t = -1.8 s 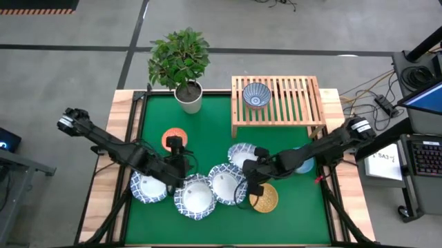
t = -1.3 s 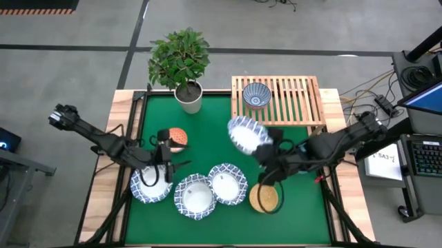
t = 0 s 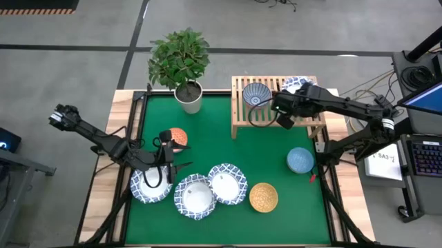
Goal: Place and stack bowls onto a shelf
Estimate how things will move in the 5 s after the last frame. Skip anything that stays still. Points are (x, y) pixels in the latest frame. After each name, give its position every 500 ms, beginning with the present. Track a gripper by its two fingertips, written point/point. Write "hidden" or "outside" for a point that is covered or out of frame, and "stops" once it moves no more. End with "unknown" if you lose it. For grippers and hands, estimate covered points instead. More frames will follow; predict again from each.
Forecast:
blue patterned white plate: (227, 184) (227, 184) (227, 184) (227, 184) (227, 184) (227, 184) (226, 184) (226, 184) (225, 186) (224, 189) (248, 130)
blue patterned white plate: (195, 197) (195, 197) (195, 197) (195, 197) (195, 197) (195, 197) (195, 197) (195, 197) (192, 199) (186, 203) (186, 203)
robot's right gripper: (292, 104)/(293, 104) (289, 107)/(290, 105) (286, 108)/(289, 104) (276, 105)/(280, 101) (244, 166)/(244, 160) (233, 199)/(233, 193) (227, 201)/(227, 198) (227, 208)/(229, 197) (226, 206)/(227, 198) (227, 200)/(227, 200) (245, 155)/(245, 155)

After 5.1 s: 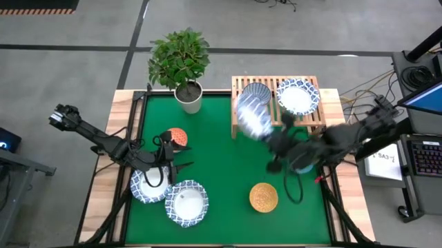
blue patterned white plate: (253, 117) (295, 90) (296, 92) (297, 94) stops
orange patterned bowl: (175, 140) (175, 140) (175, 140) (175, 140) (175, 140) (175, 140) (175, 140) (175, 140) (181, 141) (187, 142) (212, 135)
robot's left gripper: (192, 149)/(194, 162) (192, 149)/(194, 161) (192, 149)/(194, 161) (192, 149)/(194, 161) (191, 149)/(194, 161) (179, 148)/(185, 156) (175, 145)/(182, 152) (176, 145)/(183, 152) (179, 149)/(181, 151) (180, 155)/(180, 155) (216, 152)/(216, 153)
robot's right gripper: (257, 136)/(257, 136) (290, 107)/(290, 107) (291, 101)/(292, 101) (288, 106)/(291, 101) (276, 116)/(280, 111) (260, 156)/(261, 149) (263, 169)/(263, 162) (261, 174)/(261, 167) (260, 176)/(261, 170) (262, 179)/(262, 172) (261, 184)/(261, 178)

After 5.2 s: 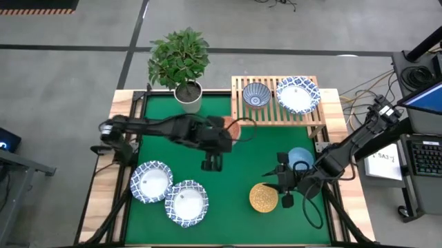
orange patterned bowl: (227, 130) (245, 114) (249, 104) (254, 95) (257, 90) stops
robot's left gripper: (223, 146)/(223, 146) (237, 127)/(237, 127) (249, 100)/(249, 101) (254, 102)/(254, 103) (254, 102)/(254, 104) (255, 100)/(254, 105) (243, 96)/(243, 103) (228, 120)/(227, 124) (213, 143)/(213, 147) (197, 152)/(197, 155) (199, 153)/(199, 156)
robot's right gripper: (263, 184)/(262, 177) (268, 194)/(266, 187) (267, 195)/(266, 189) (267, 195)/(266, 188) (267, 194)/(266, 187) (267, 194)/(266, 187) (264, 186)/(264, 179) (262, 186)/(262, 179) (261, 188)/(262, 182) (263, 187)/(264, 182) (266, 181)/(267, 175)

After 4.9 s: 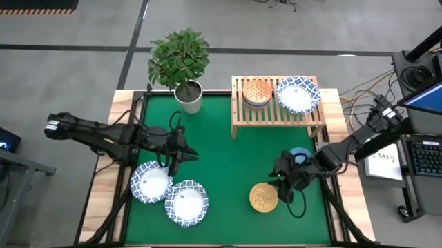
yellow patterned bowl: (263, 198) (263, 198) (263, 198) (259, 200) (251, 204) (229, 173) (241, 101) (260, 81) (259, 87) stops
robot's left gripper: (198, 155)/(198, 158) (200, 147)/(200, 150) stops
robot's right gripper: (267, 183)/(268, 177) (262, 185)/(263, 176) (262, 188)/(262, 180) (260, 186)/(260, 186) (253, 189)/(253, 189) (234, 157)/(234, 157) (253, 94)/(253, 94) (273, 78)/(273, 78) (271, 84)/(271, 84) (270, 84)/(272, 84) (272, 74)/(277, 73)

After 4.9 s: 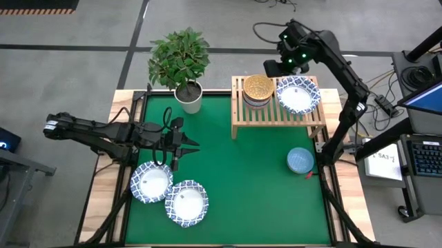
light blue bowl: (300, 161) (300, 161) (300, 161) (300, 161) (300, 161) (300, 161) (295, 161) (265, 162) (240, 146) (252, 106) (260, 81)
robot's right gripper: (271, 77)/(276, 76) (277, 82)/(281, 80) (251, 141)/(253, 136) (261, 181)/(264, 176) (288, 168)/(292, 165) (289, 168)/(293, 165) (289, 167)/(289, 166) (268, 172)/(269, 172) (239, 162)/(239, 161) (250, 107)/(250, 107) (256, 92)/(256, 92)

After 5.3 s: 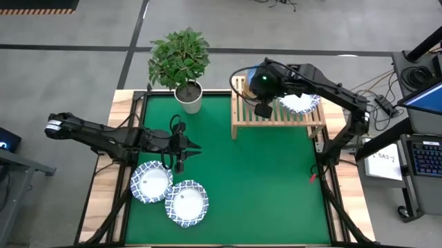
robot's left gripper: (201, 149)/(201, 152) (201, 149)/(201, 152) (201, 149)/(201, 152) (200, 149)/(200, 152) (200, 149)/(200, 152) (200, 149)/(200, 152) (199, 154)/(199, 157) (195, 176)/(194, 179) (196, 173)/(196, 176) (198, 166)/(198, 169) (198, 166)/(198, 169)
robot's right gripper: (256, 94)/(256, 93) (256, 97)/(256, 96) (256, 95)/(257, 91) (248, 85)/(248, 84) (247, 90)/(247, 90) (248, 85)/(248, 85) (244, 116)/(244, 116) (233, 165)/(233, 165) (246, 134)/(246, 134) (255, 105)/(255, 105) (254, 104)/(254, 104)

